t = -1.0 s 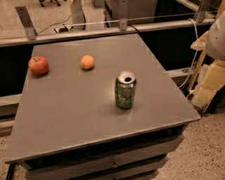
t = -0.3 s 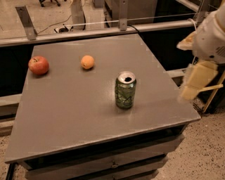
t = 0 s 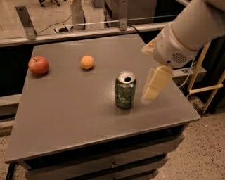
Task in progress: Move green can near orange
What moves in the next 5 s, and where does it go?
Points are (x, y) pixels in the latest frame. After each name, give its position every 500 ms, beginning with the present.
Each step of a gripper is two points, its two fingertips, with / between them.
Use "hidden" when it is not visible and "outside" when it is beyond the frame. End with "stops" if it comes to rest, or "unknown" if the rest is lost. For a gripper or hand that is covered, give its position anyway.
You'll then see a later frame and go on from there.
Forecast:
green soda can: (126, 90) (126, 90) (125, 90) (125, 90) (124, 90) (119, 62) (114, 52) (108, 49) (102, 47) (103, 51) (103, 55)
robot gripper: (145, 102)/(142, 51) (127, 105)/(124, 58) (120, 103)/(117, 64) (118, 97)/(116, 69) (117, 92)/(115, 75) (112, 64)/(109, 47) (106, 53)/(104, 36) (101, 49)/(99, 34) (96, 45)/(94, 32) (96, 50)/(96, 37) (97, 53)/(96, 41)

